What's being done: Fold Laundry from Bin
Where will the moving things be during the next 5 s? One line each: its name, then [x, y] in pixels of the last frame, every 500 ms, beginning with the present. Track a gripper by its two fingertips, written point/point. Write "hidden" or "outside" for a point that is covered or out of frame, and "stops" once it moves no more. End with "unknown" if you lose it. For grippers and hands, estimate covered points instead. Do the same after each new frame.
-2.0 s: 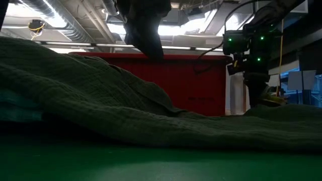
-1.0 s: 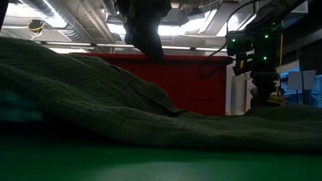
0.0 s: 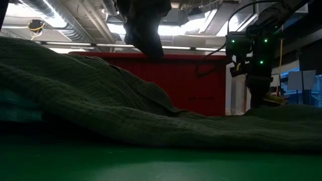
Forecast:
olive green garment: [143, 110] [143, 110] [145, 109] [146, 109] [151, 106] [157, 104] [161, 101] stops
left gripper: [158, 60]/[163, 57] [158, 61]/[163, 58] [158, 61]/[163, 58] [158, 61]/[163, 58] [164, 57]/[169, 54] [169, 53]/[174, 49] [172, 68]/[177, 65] [174, 80]/[178, 78] [170, 97]/[176, 94] [168, 106]/[174, 103] [165, 111]/[172, 107]
right gripper: [253, 113]/[259, 113] [256, 115]/[259, 115] [254, 106]/[258, 106] [253, 97]/[256, 97] [265, 83]/[269, 83] [278, 69]/[282, 69] [290, 59]/[294, 59] [294, 53]/[299, 54] stops

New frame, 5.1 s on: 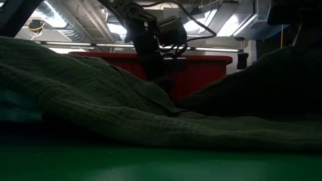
olive green garment: [162, 101] [162, 101] [163, 100] [167, 94] [169, 88] [169, 81] [164, 82] [151, 93] [138, 103] [136, 106] [136, 106]
left gripper: [164, 112]/[171, 108] [165, 113]/[169, 111] [164, 108]/[167, 107] [159, 66]/[163, 65] [149, 38]/[153, 37] [135, 16]/[139, 16] outside outside [120, 24]/[126, 23] [129, 14]/[139, 12] [130, 27]/[141, 23]
right gripper: [294, 54]/[299, 55] [294, 54]/[299, 55] [293, 51]/[297, 52] [296, 28]/[301, 29] [315, 15]/[319, 15] outside outside outside outside outside outside

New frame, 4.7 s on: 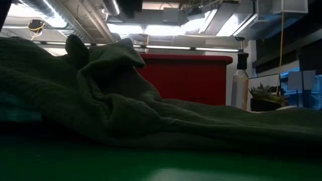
olive green garment: [136, 106] [136, 106] [136, 106] [135, 106] [134, 106] [132, 105] [130, 103] [129, 103] [128, 103] [128, 106] [128, 106]
left gripper: [128, 17]/[139, 12] [132, 33]/[142, 30] [126, 42]/[137, 42] [123, 48]/[132, 50] [121, 47]/[126, 49] [100, 36]/[105, 37] [65, 16]/[71, 17] [69, 18]/[75, 19] [72, 20]/[78, 21] [44, 40]/[51, 41] [42, 49]/[49, 50]

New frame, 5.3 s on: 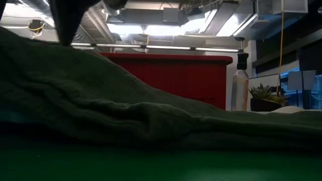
olive green garment: [127, 105] [127, 105] [127, 105] [127, 105] [127, 104] [125, 102] [124, 96] [123, 94] [123, 98] [126, 105] [129, 106]
left gripper: [63, 45]/[68, 46] [99, 45]/[107, 45] [105, 62]/[112, 63] [104, 72]/[111, 72] [101, 66]/[105, 66] [87, 53]/[91, 53] [94, 35]/[98, 35] [94, 25]/[100, 25] [86, 26]/[93, 27] [91, 25]/[99, 21] [113, 19]/[127, 15]

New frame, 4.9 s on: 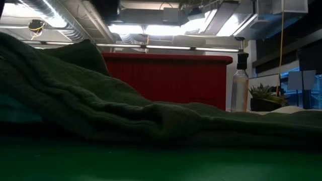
olive green garment: [129, 106] [129, 106] [129, 106] [129, 106] [129, 106] [129, 106] [128, 106] [133, 104] [158, 97] [162, 85] [138, 83]
left gripper: [107, 21]/[114, 16] [138, 8]/[177, 10] [177, 24]/[199, 19] [212, 39]/[218, 27] [212, 38]/[218, 26] [212, 39]/[219, 28] [211, 15]/[219, 10] outside outside outside outside

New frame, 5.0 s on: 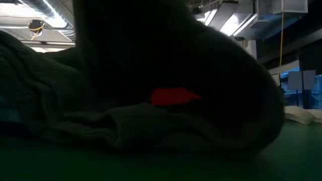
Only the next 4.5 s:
olive green garment: [138, 83] [126, 86] [130, 87] [136, 100] [141, 110] stops
right gripper: outside [78, 24]/[82, 27] [73, 28]/[77, 30] [79, 45]/[85, 51] [84, 58]/[91, 67] outside outside [153, 38]/[165, 40] [148, 70]/[161, 76] [144, 78]/[156, 85]

